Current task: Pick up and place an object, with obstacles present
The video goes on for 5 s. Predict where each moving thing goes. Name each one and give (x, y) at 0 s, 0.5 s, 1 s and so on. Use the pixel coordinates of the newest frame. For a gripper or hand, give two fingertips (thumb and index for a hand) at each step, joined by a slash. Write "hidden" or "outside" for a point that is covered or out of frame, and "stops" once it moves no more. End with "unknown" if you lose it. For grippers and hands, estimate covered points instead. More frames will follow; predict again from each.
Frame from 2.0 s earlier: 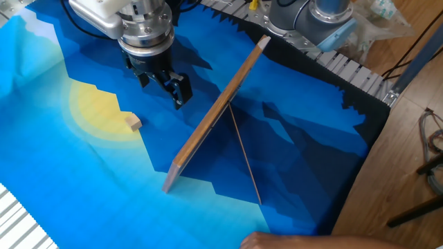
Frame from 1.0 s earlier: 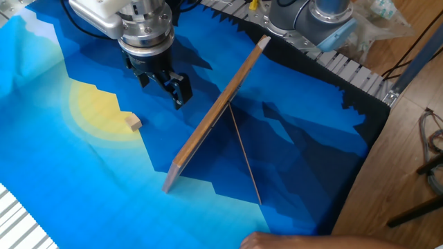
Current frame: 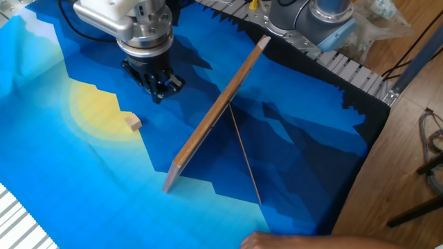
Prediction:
gripper: (158, 97)/(158, 97) (158, 97)/(157, 97) (159, 98)/(159, 98) (163, 92)/(161, 91) (155, 96)/(143, 89) (135, 103)/(120, 97) (130, 108)/(114, 101) (129, 116)/(115, 107) (130, 124)/(117, 114) (133, 127)/(121, 118) (137, 127)/(124, 118)

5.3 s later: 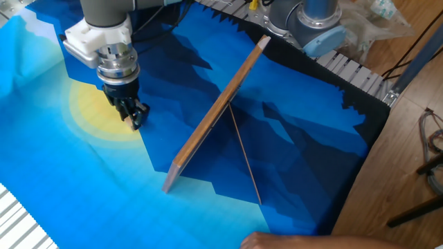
small wooden cube: (133, 122) (131, 120) (127, 102) (125, 98) (129, 93) (137, 84) (145, 76) (148, 84) (162, 69) (184, 77) (197, 104)
wooden picture frame with stand: (214, 116) (214, 116) (214, 116) (214, 116) (212, 116) (210, 116) (207, 116) (195, 111) (168, 94) (150, 83) (146, 80)
human hand: (246, 248)/(241, 246) (246, 248)/(241, 246) (246, 248)/(241, 246) (249, 188)/(245, 175) (249, 138)/(246, 121) (248, 105)/(244, 89) (246, 72)/(242, 57) (234, 61)/(230, 46) (212, 51)/(209, 36) (202, 45)/(198, 30) (217, 84)/(211, 67)
gripper: (136, 127)/(127, 120) (131, 121)/(131, 121) (127, 104)/(127, 104) (126, 92)/(126, 92) (121, 104)/(121, 104) (130, 86)/(129, 85) (145, 72)/(145, 71) (149, 84)/(149, 84) (160, 65)/(159, 64) (193, 66)/(193, 65) (201, 101)/(196, 99)

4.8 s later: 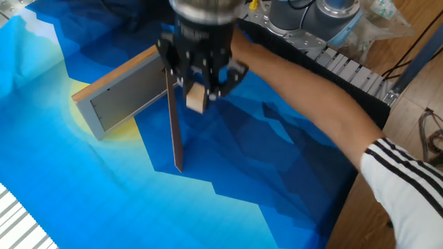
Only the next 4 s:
small wooden cube: (197, 98) (197, 110) (226, 163) (254, 217) (259, 227) (258, 230) (250, 243) (249, 245) (248, 247)
human hand: (204, 45)/(197, 29) (230, 123)/(226, 105) (245, 175)/(235, 162) (259, 228)/(245, 218) (263, 239)/(246, 230) (262, 241)/(246, 232) (252, 244)/(237, 248) stops
gripper: (199, 91)/(198, 90) (206, 111)/(191, 105) (210, 120)/(183, 110) (208, 120)/(184, 112) (194, 111)/(193, 111) (173, 74)/(173, 74) (148, 32)/(147, 31) (144, 23)/(142, 22) (143, 26)/(141, 25)

